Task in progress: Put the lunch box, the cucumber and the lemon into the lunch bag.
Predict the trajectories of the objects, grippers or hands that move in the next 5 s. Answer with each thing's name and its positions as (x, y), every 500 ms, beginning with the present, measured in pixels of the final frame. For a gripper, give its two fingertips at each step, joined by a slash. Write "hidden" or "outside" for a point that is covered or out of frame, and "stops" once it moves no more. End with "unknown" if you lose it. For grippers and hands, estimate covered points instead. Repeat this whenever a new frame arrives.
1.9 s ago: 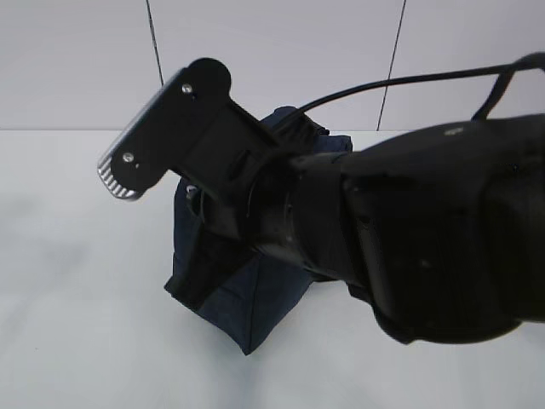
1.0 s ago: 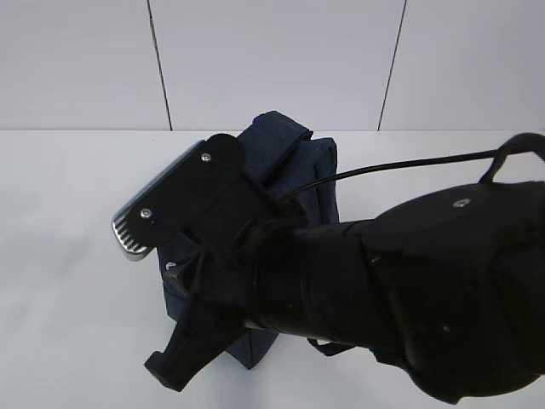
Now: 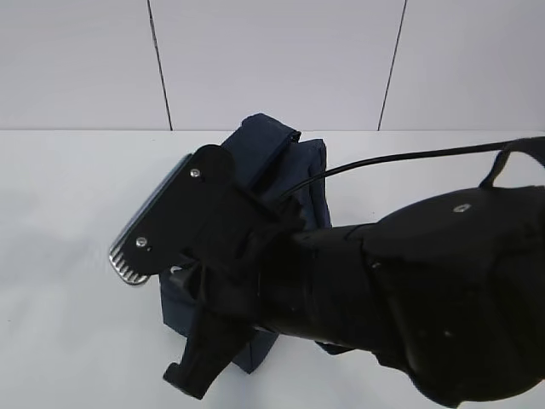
navy lunch bag: (243, 237) (244, 238) (244, 239) (242, 239) (236, 245) (227, 254) (227, 255) (228, 255) (228, 253) (225, 248) (222, 245)
robot's right gripper: (179, 279)/(180, 277) (188, 274)/(189, 272) (179, 286)/(180, 284) (175, 280)/(176, 278) (148, 306)/(149, 304) (163, 324)/(163, 321) (169, 317)/(169, 314) (166, 279)/(166, 276) (179, 252)/(179, 250) (175, 230)/(176, 227) (184, 215)/(185, 213)

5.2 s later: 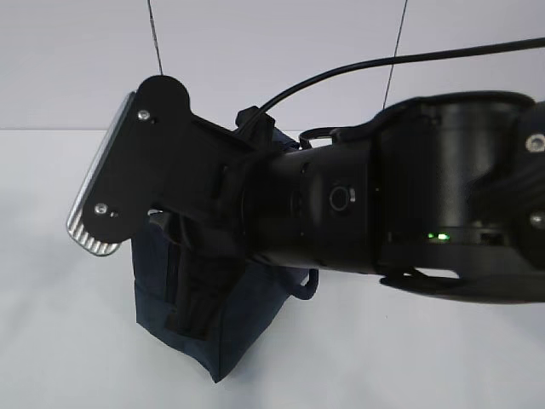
navy lunch bag: (221, 244) (216, 245) (213, 243) (211, 237) (224, 229) (222, 235) stops
robot's left gripper: outside outside outside outside outside outside outside outside outside outside (24, 195)/(47, 217)
robot's right gripper: (168, 212)/(169, 210) (150, 211)/(151, 208) (156, 202)/(157, 200) (154, 183)/(155, 181) (179, 165)/(180, 163) (165, 172)/(166, 170) (161, 179)/(163, 177) (161, 178)/(162, 177) (161, 178)/(162, 177) (161, 178)/(162, 177) (166, 179)/(167, 178)

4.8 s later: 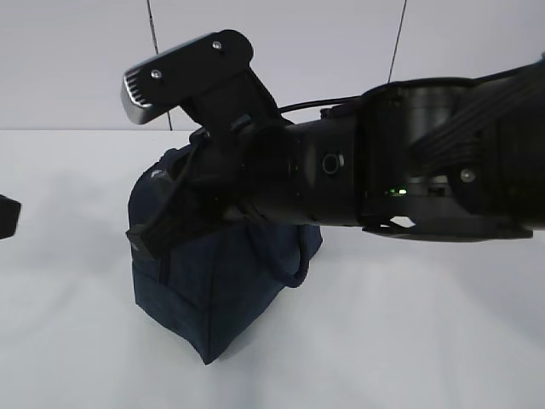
navy lunch bag: (221, 235) (221, 235) (221, 235) (221, 235) (223, 234) (226, 232) (227, 229) (229, 224) (230, 219) stops
robot's left gripper: outside (69, 198)/(90, 223) (84, 200)/(104, 222) (121, 204)/(139, 222) (144, 215)/(152, 223) (155, 215)/(156, 216) (156, 211)/(157, 211) (159, 210)/(159, 211) (164, 210)/(164, 210) (166, 211)/(167, 212) (170, 212)/(170, 213)
robot's right gripper: (166, 179)/(167, 178) (166, 179)/(167, 178) (166, 179)/(167, 178) (166, 179)/(167, 178) (166, 179)/(167, 178) (166, 179)/(168, 178) (170, 173)/(171, 172) (176, 153)/(177, 152) (198, 133)/(200, 132) (210, 128)/(212, 127) (234, 112)/(235, 111)

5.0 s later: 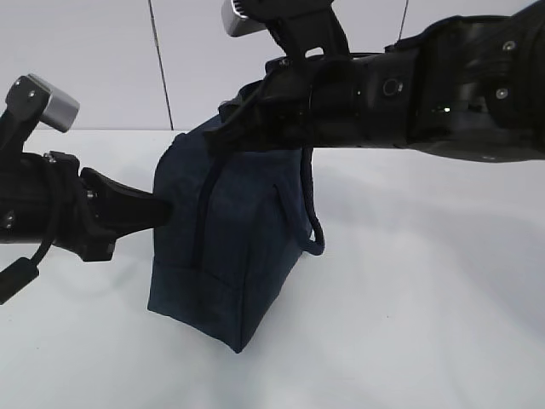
navy lunch bag: (229, 217) (226, 217) (223, 216) (221, 216) (220, 217) (219, 224) (217, 233) (214, 235) stops
robot's left gripper: (169, 212)/(170, 213) (172, 214)/(173, 214) (172, 214)/(172, 215) (172, 215)/(172, 215) (170, 223)/(170, 224) (166, 242)/(167, 243) (164, 275)/(164, 276) (165, 309)/(165, 309) (163, 317)/(163, 317) (132, 282)/(136, 283) (94, 123)/(115, 116)
robot's right gripper: (233, 113)/(234, 112) (250, 96)/(252, 96) (235, 86)/(236, 86) (243, 77)/(245, 77) (247, 77)/(248, 76) (247, 80)/(248, 80) (237, 81)/(238, 81) (226, 93)/(227, 94) (230, 87)/(231, 87) (229, 89)/(230, 89) (229, 93)/(230, 93)

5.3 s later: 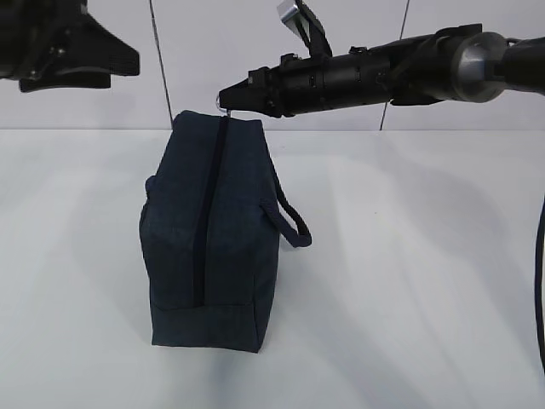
navy lunch bag: (213, 233) (212, 233) (211, 234) (210, 235) (208, 237) (211, 246) (214, 256) (211, 249) (205, 238) (195, 230) (193, 229)
robot's left gripper: (116, 79)/(138, 69) (158, 106)/(180, 98) (176, 125)/(199, 118) (195, 128)/(202, 126) (201, 131)/(203, 130) (207, 142)/(209, 142) (216, 148)/(218, 148) (216, 139)/(217, 139) (211, 123)/(213, 124) (207, 116)/(209, 116) (207, 116)/(209, 116)
robot's right gripper: (229, 93)/(230, 93) (228, 90)/(229, 90) (228, 89)/(229, 90) (228, 89)/(229, 89) (226, 90)/(227, 90) (244, 93)/(244, 94) (250, 105)/(251, 105) (255, 117)/(256, 117) (258, 121)/(258, 121) (257, 128)/(259, 128) (259, 93)/(280, 108)

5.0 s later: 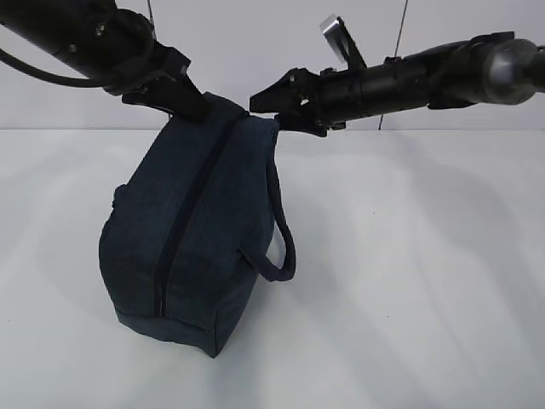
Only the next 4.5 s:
navy lunch bag: (192, 228) (195, 236) (185, 235) stops
robot's left gripper: (207, 116)/(209, 116) (213, 122)/(215, 122) (196, 114)/(230, 117) (125, 65)/(164, 67) outside outside outside stops
robot's right gripper: (258, 99)/(279, 114) (270, 19)/(292, 37) outside outside outside outside outside/(520, 72) (485, 224)/(507, 265) (488, 292)/(512, 338) (493, 288)/(516, 334)

